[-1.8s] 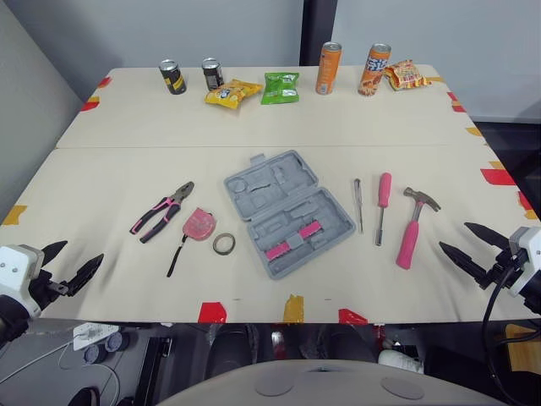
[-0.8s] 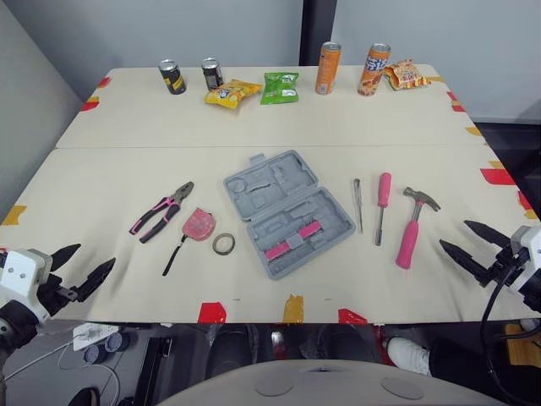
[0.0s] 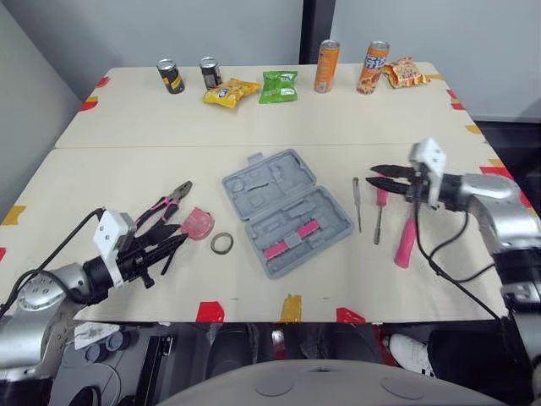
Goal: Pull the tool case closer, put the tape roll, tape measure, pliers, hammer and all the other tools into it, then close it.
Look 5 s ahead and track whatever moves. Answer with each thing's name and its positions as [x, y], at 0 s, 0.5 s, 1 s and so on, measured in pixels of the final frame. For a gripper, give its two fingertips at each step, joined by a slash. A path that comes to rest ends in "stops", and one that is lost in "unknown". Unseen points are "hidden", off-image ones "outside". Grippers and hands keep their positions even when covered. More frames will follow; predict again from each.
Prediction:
grey plastic tool case: [287, 214] [285, 213] [285, 213] [285, 213] [285, 213] [287, 214] [295, 232] [295, 270] [295, 276] [296, 282] [296, 285]
black tape roll: [222, 244] [220, 243] [220, 243] [220, 243] [220, 243] [220, 243] [221, 247] [216, 255] hidden hidden hidden
left gripper: [181, 225]/[188, 234] [215, 227]/[216, 229] [223, 225]/[224, 228] [232, 223]/[232, 226] [240, 222]/[241, 224] [246, 218]/[245, 221] [249, 225]/[249, 228] [251, 250]/[251, 253] [250, 258]/[250, 260] [249, 265]/[248, 268] [249, 270]/[248, 273]
right gripper: [370, 168]/[365, 178] [330, 174]/[329, 177] [325, 177]/[324, 180] [320, 180]/[319, 182] [314, 183]/[314, 185] [316, 185]/[315, 187] [330, 214]/[330, 217] [344, 261]/[344, 263] [344, 267]/[344, 270] [344, 274]/[344, 276] [344, 277]/[344, 280]

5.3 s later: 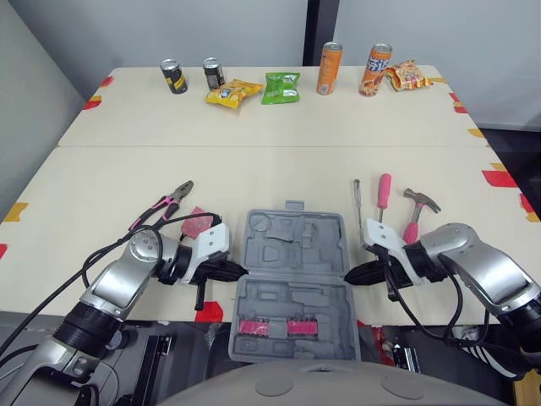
left gripper: [249, 271]/[248, 273] [249, 271]/[248, 273] [251, 268]/[250, 271] [252, 264]/[251, 266] [253, 260]/[252, 262] [253, 258]/[252, 261] [252, 262]/[252, 264] [239, 256]/[239, 260] [208, 237]/[209, 242] [177, 218]/[179, 225] [109, 228]/[128, 240]
right gripper: [344, 277]/[344, 280] [343, 274]/[343, 277] [345, 273]/[345, 276] [346, 273]/[346, 275] [346, 273]/[346, 275] [346, 273]/[346, 275] [346, 273]/[346, 275] [356, 266]/[356, 268] [383, 247]/[383, 250] [409, 228]/[409, 231] [461, 226]/[447, 235]

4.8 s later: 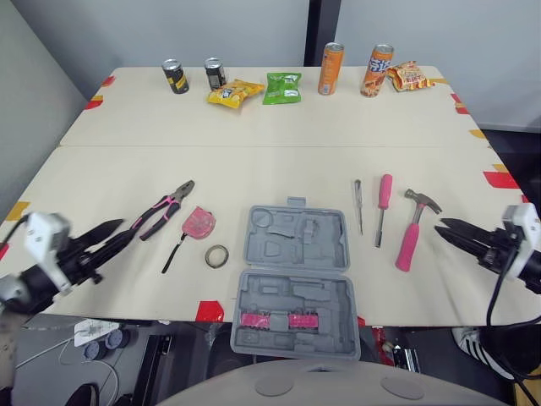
left gripper: [124, 219]/[138, 230] [86, 241]/[114, 255] [152, 240]/[169, 276] [184, 240]/[196, 290] [202, 239]/[214, 292] [208, 243]/[216, 280] [210, 249]/[213, 265] [213, 251]/[213, 259] [214, 249]/[214, 261] [215, 246]/[215, 264] [217, 243]/[216, 261]
right gripper: [440, 219]/[434, 227] [491, 236]/[468, 249] [417, 211]/[411, 250] [374, 204]/[381, 255] [373, 202]/[381, 253] [373, 203]/[380, 254] [371, 204]/[378, 255] stops

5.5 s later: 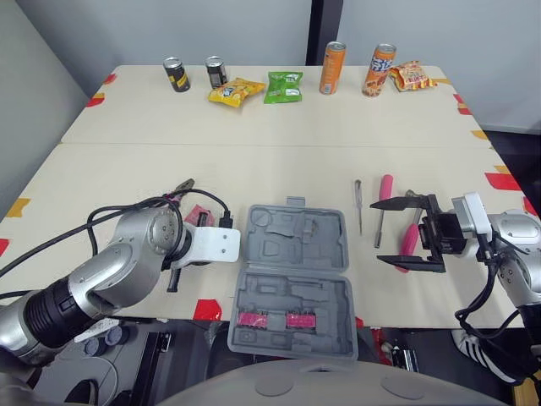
left gripper: [218, 241]/[217, 256] [246, 214]/[245, 229] [265, 209]/[265, 224] [274, 207]/[272, 221] [277, 205]/[276, 219] [277, 204]/[276, 218] [277, 203]/[276, 217] [278, 204]/[276, 218] [276, 207]/[271, 222] [282, 186]/[285, 202] [281, 190]/[283, 198]
right gripper: [369, 206]/[375, 257] [370, 204]/[377, 255] [380, 200]/[384, 249] [394, 203]/[394, 250] [395, 205]/[394, 252] [397, 206]/[396, 253] [397, 204]/[397, 251] [397, 204]/[397, 250] [395, 204]/[395, 251] [393, 203]/[393, 251] [391, 203]/[388, 249]

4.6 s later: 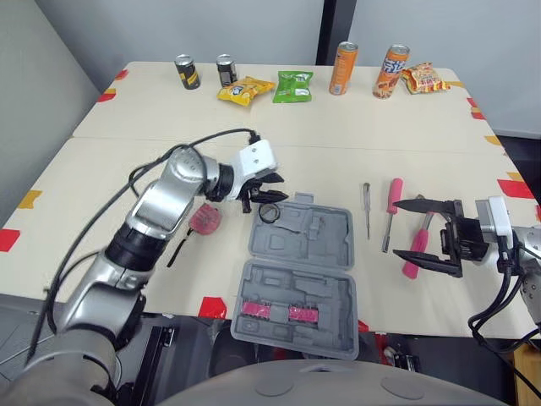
left gripper: [284, 180]/[289, 197] [280, 192]/[282, 198] [279, 197]/[280, 203] [280, 200]/[281, 210] [281, 203]/[282, 217] [277, 180]/[281, 192] [161, 184]/[184, 204] [75, 247]/[110, 254] [74, 254]/[107, 263] [104, 244]/[133, 261] [161, 235]/[187, 256]
right gripper: [392, 203]/[392, 250] [390, 203]/[388, 248] [389, 203]/[384, 247] [388, 202]/[382, 246] [387, 201]/[380, 245] [386, 200]/[380, 243] [434, 202]/[418, 229] [495, 238]/[468, 254] [502, 244]/[475, 260] [472, 224]/[453, 250] [409, 202]/[406, 246]

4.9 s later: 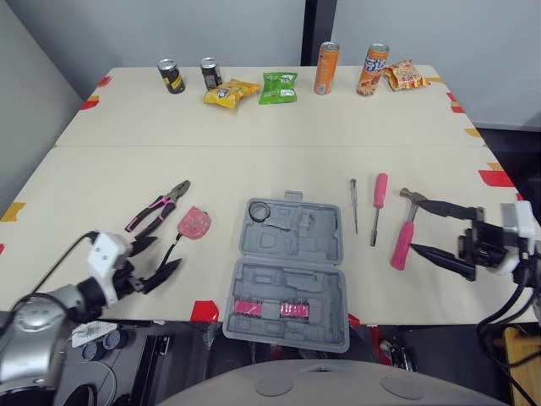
pink tape measure: [195, 222] [195, 222] [199, 227] [198, 236] [197, 238] [197, 238] [197, 238] [198, 238] [209, 222] [250, 198] [290, 188]
left gripper: [157, 237]/[182, 259] [178, 227]/[206, 244] [189, 239]/[195, 242] [197, 254]/[204, 258] [192, 253]/[208, 267] [181, 228]/[202, 253] [186, 224]/[204, 252] [193, 224]/[209, 253] [205, 207]/[220, 236] [249, 183]/[255, 215] [292, 171]/[292, 205]
right gripper: [414, 202]/[409, 244] [389, 203]/[391, 253] [388, 203]/[391, 253] [387, 199]/[390, 250] [385, 197]/[388, 247] [381, 194]/[384, 244] [380, 192]/[382, 242] [374, 193]/[377, 243] [372, 190]/[373, 237] [351, 186]/[345, 217] [317, 189]/[312, 199]

